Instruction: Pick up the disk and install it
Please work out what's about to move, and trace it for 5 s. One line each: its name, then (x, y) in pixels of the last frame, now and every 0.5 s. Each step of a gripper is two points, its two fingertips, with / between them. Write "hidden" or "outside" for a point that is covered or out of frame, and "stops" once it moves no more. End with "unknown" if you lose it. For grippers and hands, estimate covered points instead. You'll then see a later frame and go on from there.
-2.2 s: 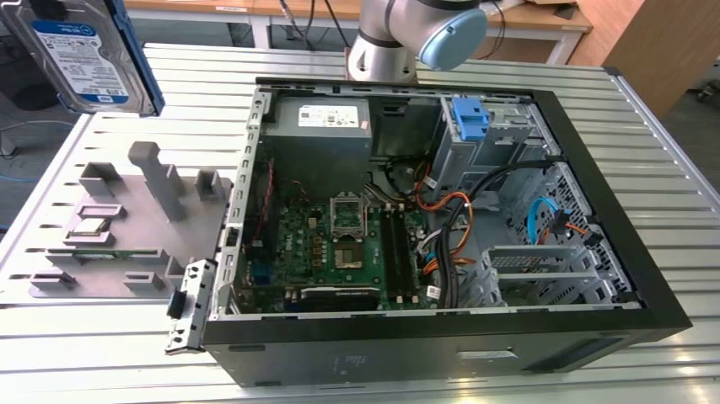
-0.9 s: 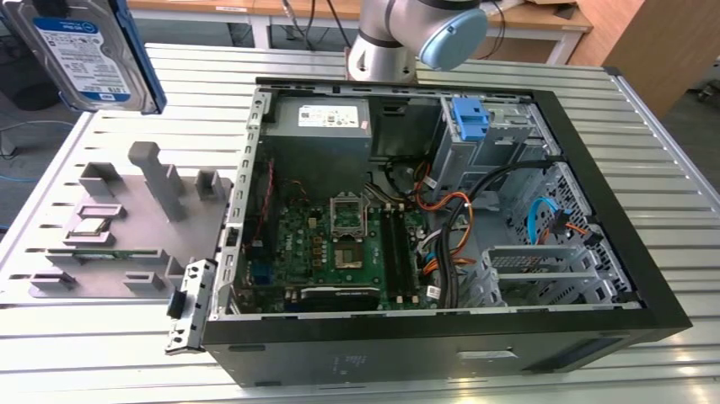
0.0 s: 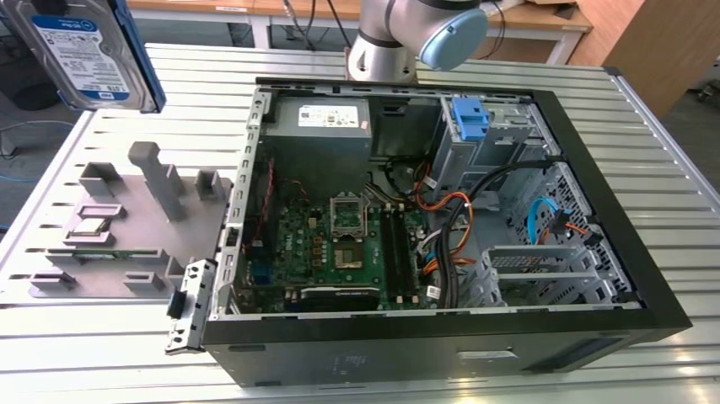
hard disk in blue caddy: (78, 45) (75, 40) (73, 36) (71, 33) (70, 30) (74, 30) (78, 30) (82, 30) (88, 30) (97, 31) (106, 31)
gripper: (67, 11)/(55, 25) (65, 7)/(53, 20) (61, 1)/(49, 14) outside/(46, 9) outside/(45, 7) outside/(45, 7) outside/(50, 7) outside/(57, 7) outside/(63, 8) outside/(71, 8) outside/(80, 8)

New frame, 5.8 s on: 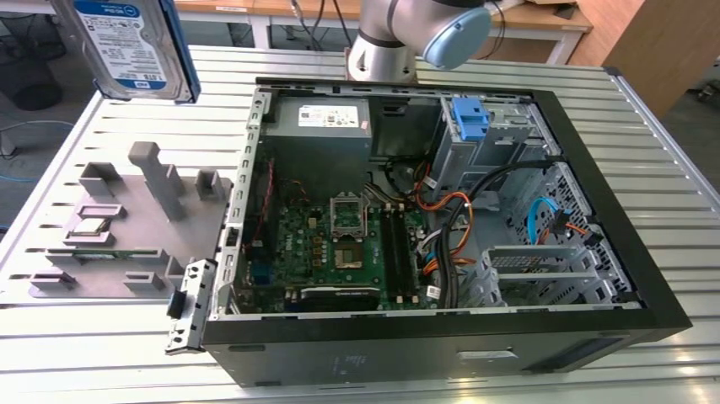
hard disk in blue caddy: (119, 31) (130, 33) (141, 33) (150, 34) (161, 34) (170, 35) (178, 35) (188, 35) (199, 35) (209, 36) (220, 36)
gripper: outside/(97, 8) outside/(108, 9) outside/(120, 9) outside/(131, 10) outside/(141, 10) outside/(152, 10) outside/(162, 11) outside/(171, 11) outside/(182, 11) outside/(193, 12) outside/(206, 12)

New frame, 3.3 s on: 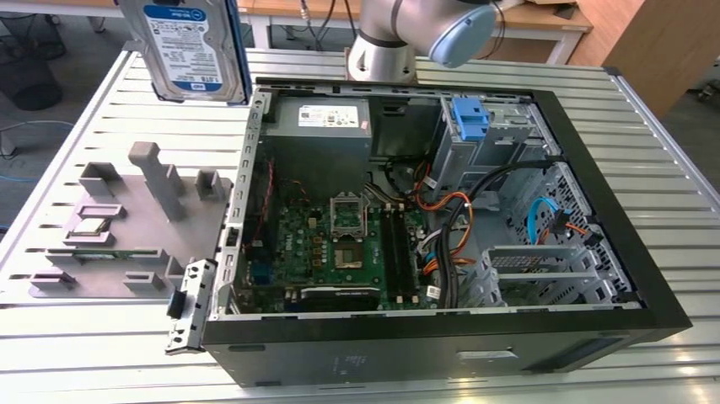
hard disk in blue caddy: (183, 35) (194, 35) (205, 36) (216, 36) (226, 37) (236, 37) (246, 38) (255, 38) (265, 38) (274, 39) (284, 39)
gripper: outside/(167, 11) outside/(177, 11) outside/(188, 12) outside/(201, 12) outside/(212, 12) outside/(223, 13) outside/(234, 13) (248, 0)/(244, 13) (258, 1)/(254, 14) (268, 1)/(265, 14) (277, 1)/(274, 15)

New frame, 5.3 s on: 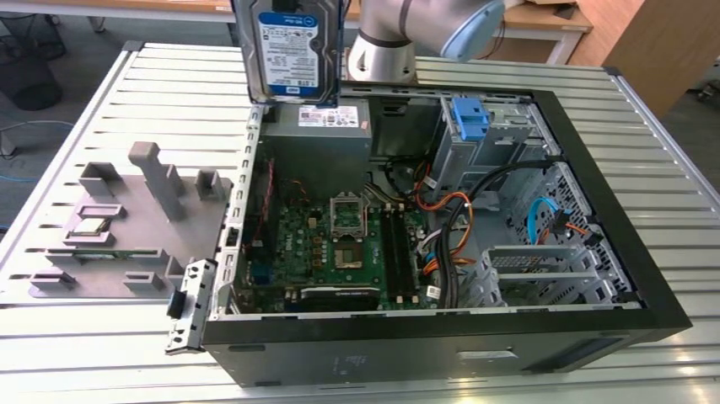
hard disk in blue caddy: (289, 39) (300, 40) (312, 41) (323, 42) (334, 43) (346, 43) (357, 43) (367, 44) (378, 44) (386, 45) (390, 46)
gripper: (283, 2)/(281, 15) (295, 2)/(292, 15) (306, 3)/(305, 16) (318, 3)/(317, 16) (330, 4)/(329, 17) (342, 4)/(342, 17) (353, 5)/(353, 18) (364, 5)/(364, 18) (374, 6)/(375, 19) (385, 6)/(386, 19) (395, 7)/(396, 19)

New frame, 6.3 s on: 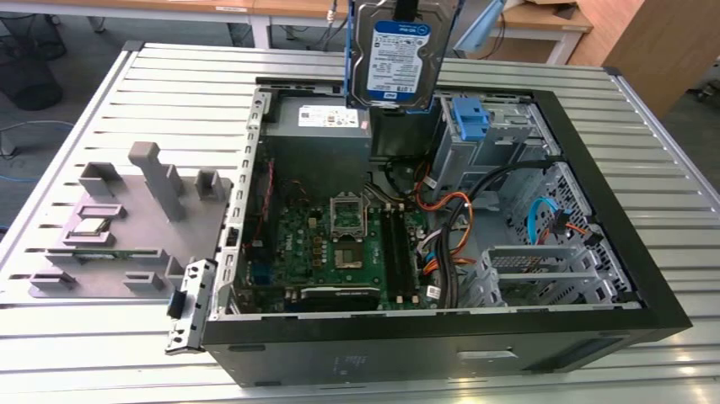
hard disk in blue caddy: (399, 47) (400, 49) (400, 51) (401, 53) (402, 56) (402, 58) (403, 62) (404, 65) (405, 68) (406, 72) (407, 75)
gripper: (396, 7)/(398, 20) (397, 9)/(398, 22) (397, 10)/(399, 24) (398, 13)/(400, 26) (398, 15)/(400, 29) (399, 18)/(401, 32) (400, 21)/(402, 35) (401, 24)/(403, 38) (402, 27)/(404, 42) (403, 31)/(405, 46) (404, 34)/(406, 49)

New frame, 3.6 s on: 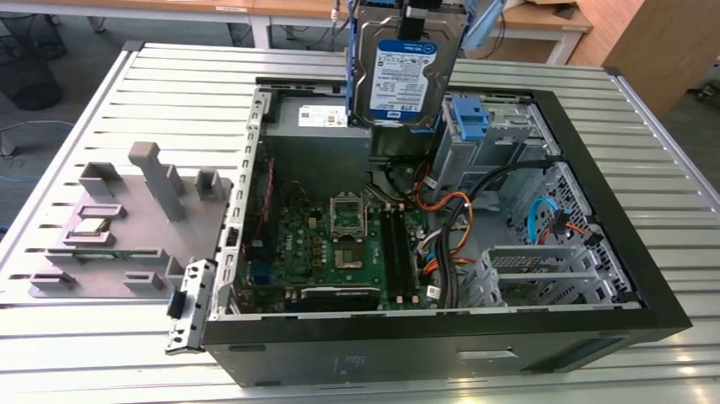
hard disk in blue caddy: (404, 65) (405, 69) (406, 72) (407, 76) (408, 79) (409, 84) (410, 87) (411, 91) (413, 95) (414, 100) (416, 106)
gripper: (401, 25)/(403, 39) (402, 28)/(404, 43) (403, 32)/(405, 46) (405, 35)/(407, 50) (405, 38)/(408, 54) (407, 42)/(409, 58) (408, 45)/(410, 62) (409, 50)/(411, 66) (410, 54)/(413, 71) (412, 58)/(414, 76) (413, 63)/(416, 81)

